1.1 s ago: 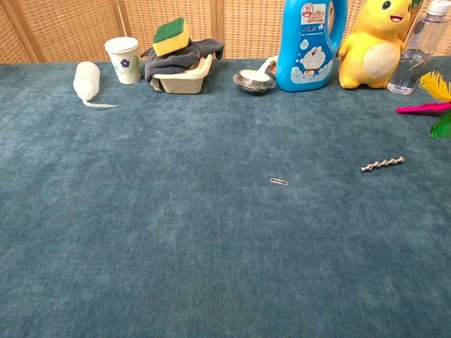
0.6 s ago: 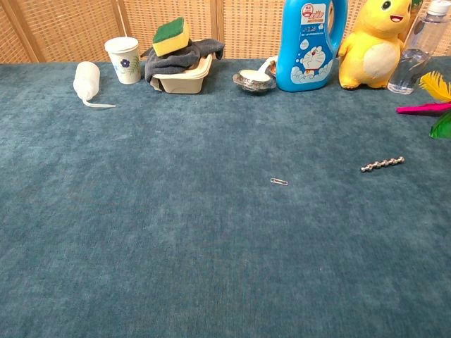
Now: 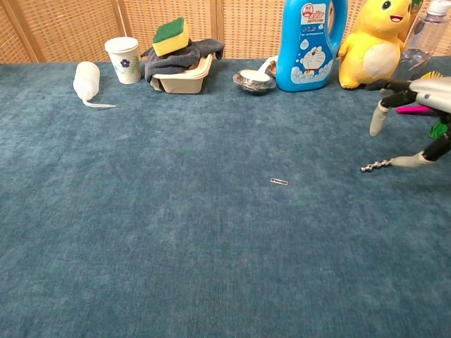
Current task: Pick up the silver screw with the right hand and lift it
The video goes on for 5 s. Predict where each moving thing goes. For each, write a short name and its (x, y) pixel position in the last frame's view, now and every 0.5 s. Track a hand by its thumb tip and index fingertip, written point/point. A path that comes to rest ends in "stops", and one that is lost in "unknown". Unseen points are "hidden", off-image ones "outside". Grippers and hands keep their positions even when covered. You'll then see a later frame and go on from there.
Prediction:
silver screw: (383, 165) (383, 165) (383, 165) (383, 165) (383, 165) (383, 165) (382, 164) (380, 163) (374, 160) (351, 151) (315, 134)
right robot hand: (392, 162)/(373, 134) (383, 162)/(368, 141) (380, 166)/(366, 147) (378, 170)/(365, 154) (373, 171)/(362, 157) (371, 172)/(360, 159) (368, 173)/(362, 163) (366, 171)/(362, 163) (362, 165)/(358, 158) (346, 149)/(343, 142) (320, 127)/(316, 118)

